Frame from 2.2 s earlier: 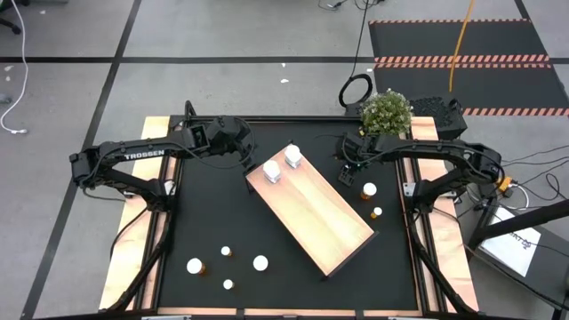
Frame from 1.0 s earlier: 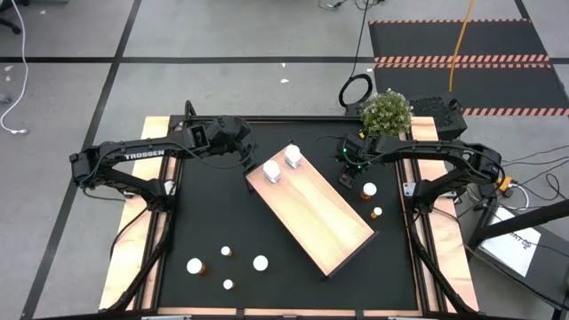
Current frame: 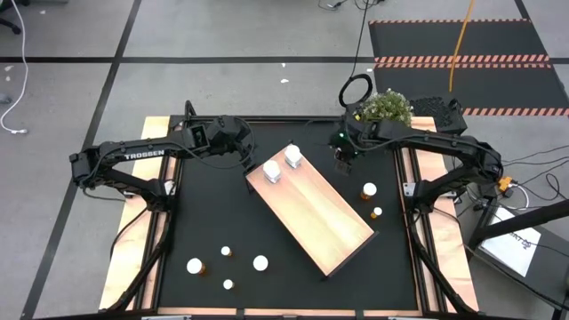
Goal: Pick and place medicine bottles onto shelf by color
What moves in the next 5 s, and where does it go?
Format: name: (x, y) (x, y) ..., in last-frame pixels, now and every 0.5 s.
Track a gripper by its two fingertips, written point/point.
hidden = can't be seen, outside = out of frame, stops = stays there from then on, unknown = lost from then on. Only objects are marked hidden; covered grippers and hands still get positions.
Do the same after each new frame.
small amber pill bottle: hidden (327, 149) (314, 159) (312, 166) (310, 173) (309, 173) stops
left gripper: (248, 157)/(244, 142) (248, 157)/(244, 142) (248, 158)/(244, 143) (248, 159)/(244, 144) (248, 160)/(244, 145) (248, 160)/(244, 145) (248, 160)/(244, 145) (249, 161)/(245, 144) (248, 174)/(244, 156) (244, 208)/(242, 191) (237, 243)/(241, 225)
right gripper: (330, 149)/(334, 142) (328, 153)/(331, 145) (316, 162)/(317, 154) (313, 169)/(314, 160) (310, 176)/(311, 167) (309, 176)/(310, 167) (307, 176)/(308, 166) (303, 175)/(304, 163) (306, 185)/(307, 169) (320, 202)/(318, 184) (332, 211)/(328, 193)

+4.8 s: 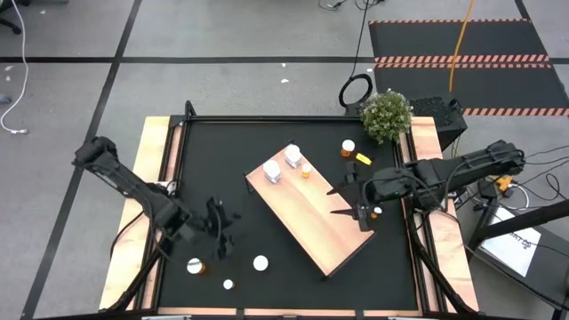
small amber pill bottle: hidden (227, 252) (227, 252) (227, 252) hidden hidden (255, 239) (268, 219) (279, 198) (283, 188) (285, 188)
left gripper: (240, 234)/(241, 216) (229, 251)/(235, 235) (220, 256)/(228, 242) (222, 257)/(230, 244) (224, 256)/(230, 245) (225, 255)/(230, 247) (241, 247)/(245, 239) (264, 223)/(267, 214) (277, 202)/(279, 193) (283, 191)/(284, 182) (285, 192)/(286, 182)

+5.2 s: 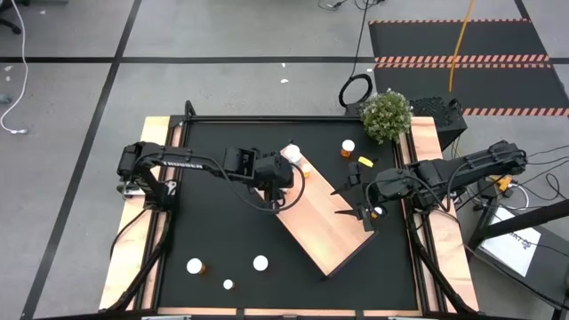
left gripper: (285, 193)/(286, 182) (284, 195)/(284, 181) (282, 197)/(283, 181) (273, 195)/(274, 179) (260, 190)/(260, 176) (250, 186)/(249, 174) (252, 187)/(251, 178) (253, 187)/(252, 181) stops
right gripper: (334, 212)/(331, 194) (334, 211)/(331, 193) (334, 210)/(331, 192) (337, 203)/(336, 185) (341, 193)/(343, 174) (346, 184)/(350, 165) (354, 186)/(360, 168) (361, 187)/(370, 172) (366, 193)/(373, 177) (367, 200)/(372, 182) (366, 203)/(370, 185)

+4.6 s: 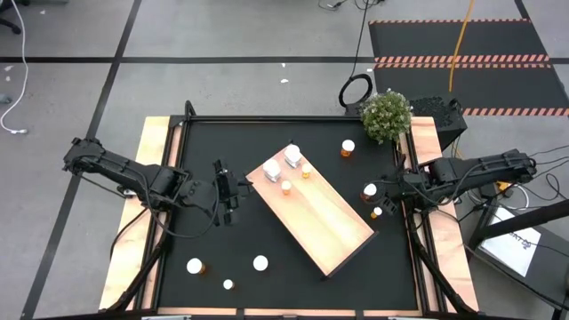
right gripper: (367, 201)/(372, 182) (365, 204)/(370, 186) (363, 206)/(364, 188) (365, 210)/(365, 193) (368, 214)/(367, 198) (370, 218)/(368, 203) (371, 219)/(369, 204) (373, 218)/(372, 205) stops

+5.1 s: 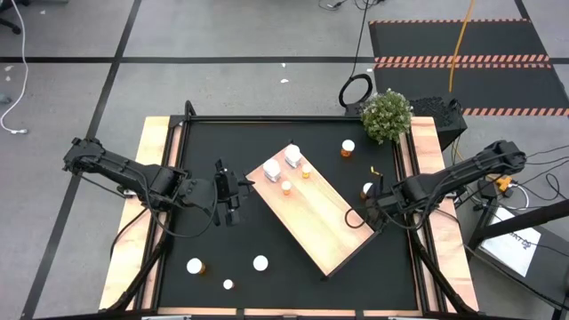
small amber pill bottle: hidden (369, 205) (358, 190) (347, 175) (331, 180) (325, 177) (323, 177) (321, 178) (320, 179) (320, 184) (320, 184)
right gripper: (375, 215)/(373, 207) (372, 208)/(371, 200) (362, 193)/(363, 185) (352, 179)/(353, 170) (336, 181)/(333, 173) (328, 179)/(325, 171) (326, 179)/(324, 171) (324, 179)/(322, 171) (322, 181)/(321, 173) (321, 186)/(322, 178) (321, 186)/(322, 178)

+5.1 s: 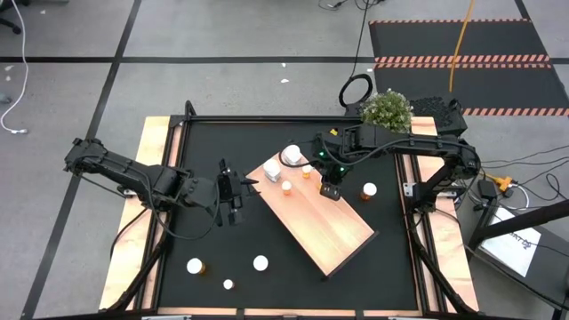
left gripper: (260, 193)/(259, 181) (260, 193)/(259, 181) (260, 193)/(259, 181) (260, 193)/(259, 181) (260, 193)/(259, 181) (260, 197)/(259, 186) (254, 215)/(255, 202) (250, 257)/(255, 244) (238, 284)/(246, 271) (228, 292)/(238, 280) (227, 292)/(237, 280)
right gripper: (321, 186)/(322, 178) (321, 187)/(322, 177) (319, 186)/(320, 175) (317, 185)/(319, 173) (315, 185)/(317, 172) (332, 181)/(333, 163) (339, 195)/(342, 178) (355, 197)/(354, 180) (359, 198)/(357, 181) stops

